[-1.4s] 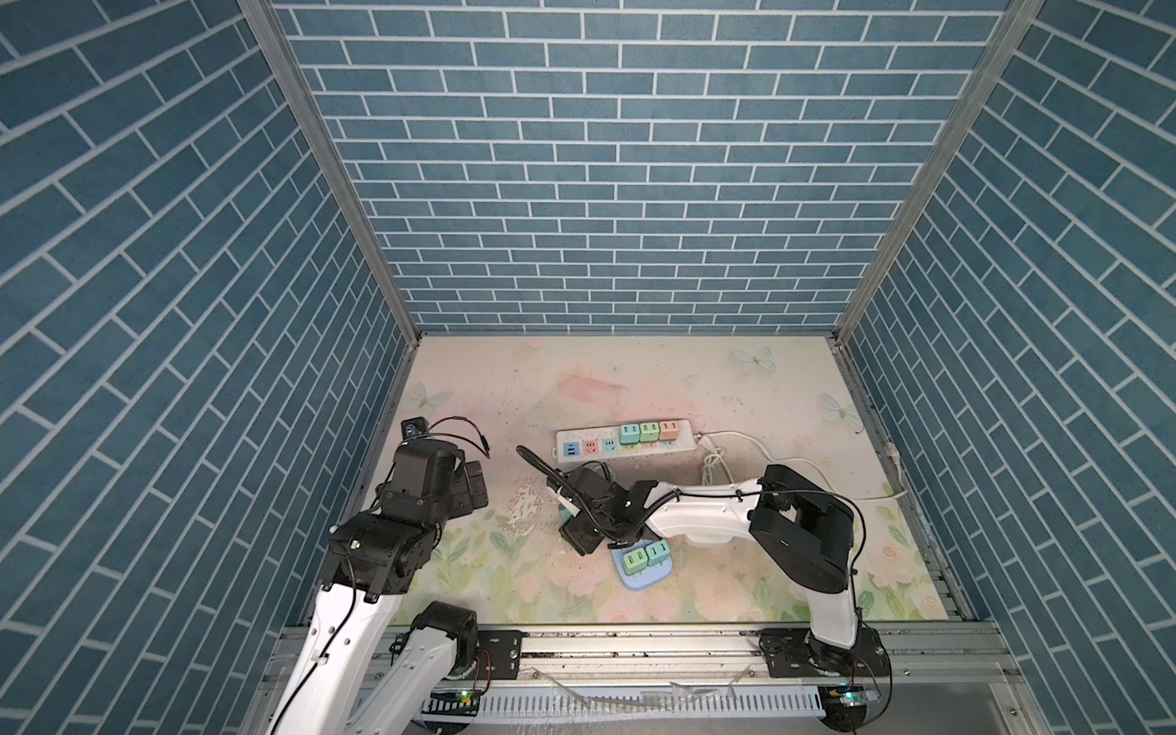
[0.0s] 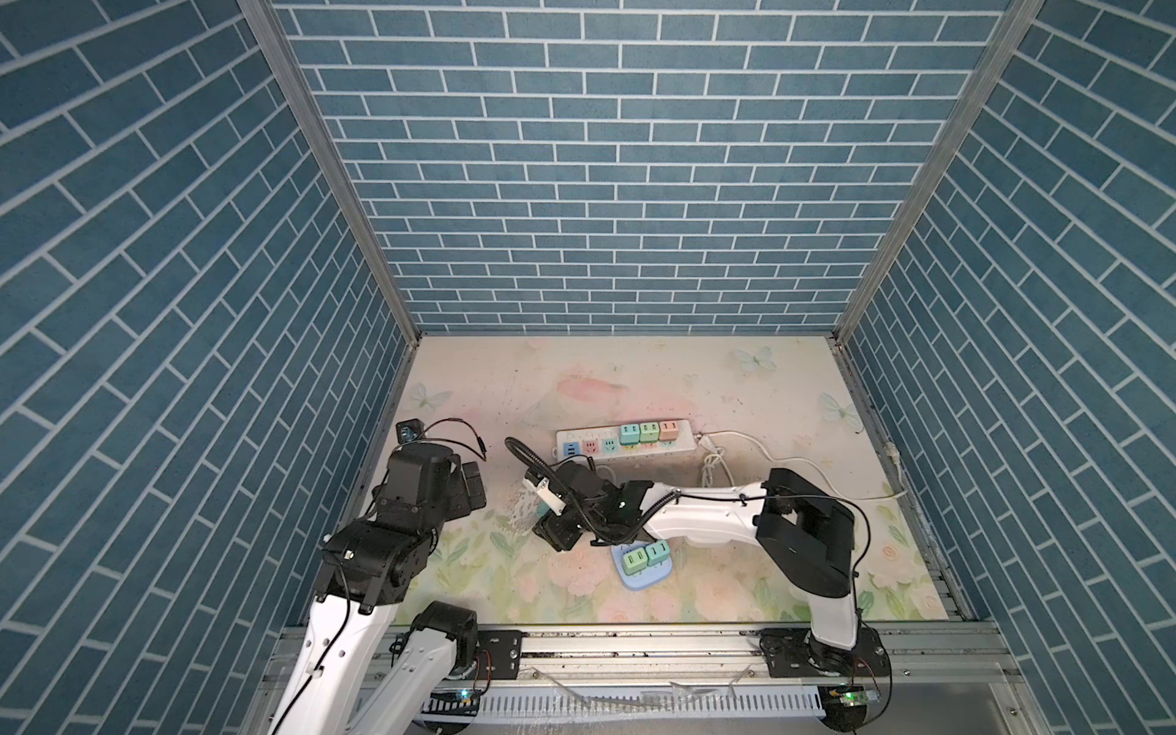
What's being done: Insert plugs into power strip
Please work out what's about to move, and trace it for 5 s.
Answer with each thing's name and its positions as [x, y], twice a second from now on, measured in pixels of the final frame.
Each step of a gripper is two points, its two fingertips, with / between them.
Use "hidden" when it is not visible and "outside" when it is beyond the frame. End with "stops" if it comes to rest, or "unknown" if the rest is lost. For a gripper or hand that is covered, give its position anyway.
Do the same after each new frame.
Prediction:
teal plug adapter: hidden hidden hidden [547, 508] [558, 501] [588, 491] [618, 480] [630, 484] [630, 496] stops
robot's left gripper: [410, 487]/[470, 472] [420, 485]/[480, 473] [424, 485]/[482, 473] [424, 485]/[483, 474] [422, 485]/[482, 473] [419, 485]/[478, 472] [464, 477]/[513, 469] [534, 474]/[569, 479] [586, 486]/[617, 503] [606, 482]/[633, 497] [621, 490]/[637, 500]
robot's right gripper: [534, 530]/[553, 507] [559, 524]/[586, 485] [553, 532]/[576, 496] [543, 528]/[561, 499] [546, 522]/[556, 504] [579, 518]/[590, 500] [618, 491]/[631, 474] [633, 499]/[644, 480] [626, 510]/[635, 488] stops

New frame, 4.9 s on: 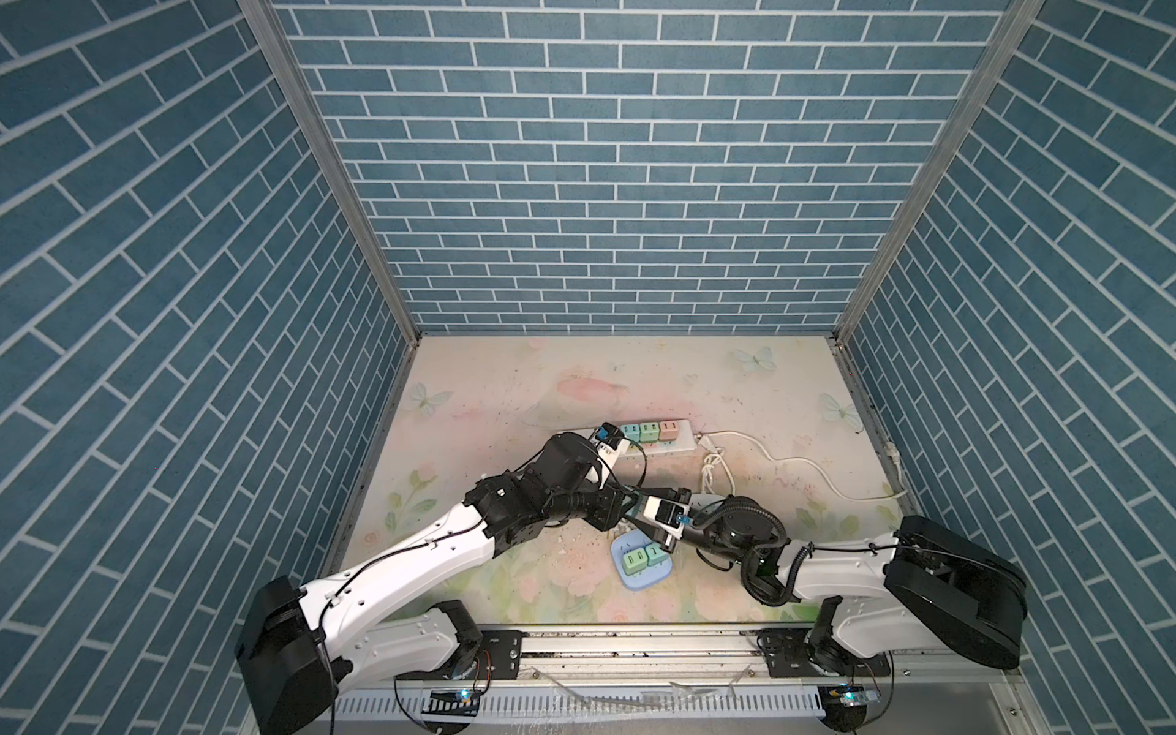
robot's left gripper: [620, 489]/[637, 500] [623, 491]/[638, 500] [628, 491]/[640, 499] [604, 427]/[617, 436] [588, 395]/[596, 408] [609, 420]/[612, 432] [608, 415]/[610, 426] [611, 426]/[613, 437] stops
robot's right gripper: [620, 512]/[629, 489] [620, 511]/[629, 488] [619, 510]/[638, 470] [670, 429]/[719, 398] [736, 359]/[793, 349] [738, 354]/[784, 349] [737, 354]/[779, 348] [744, 352]/[786, 347] stops

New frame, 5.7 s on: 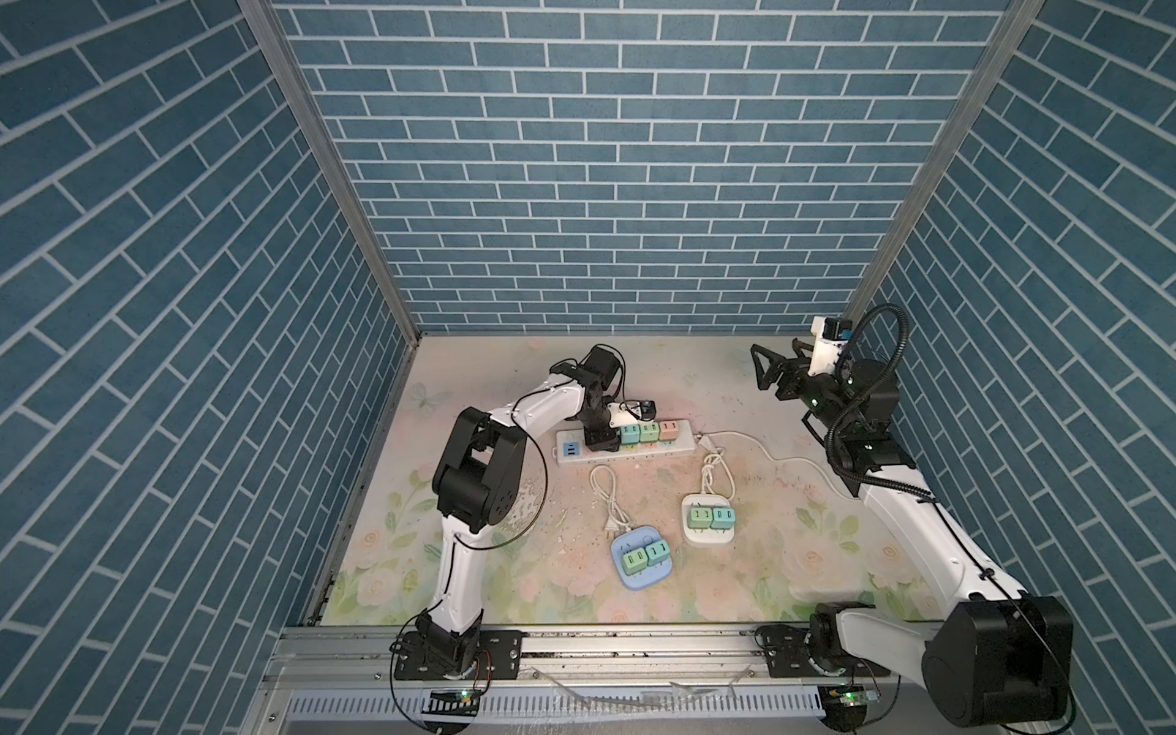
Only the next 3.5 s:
robot's left gripper: [613, 428]/[616, 449] [607, 381]/[620, 425] [526, 371]/[570, 391] [462, 427]/[508, 432] stops
robot's right gripper: [755, 346]/[795, 345] [753, 354]/[790, 355] [753, 376]/[786, 393] [775, 409]/[821, 421] [781, 444]/[826, 450] [786, 432]/[830, 438] stops

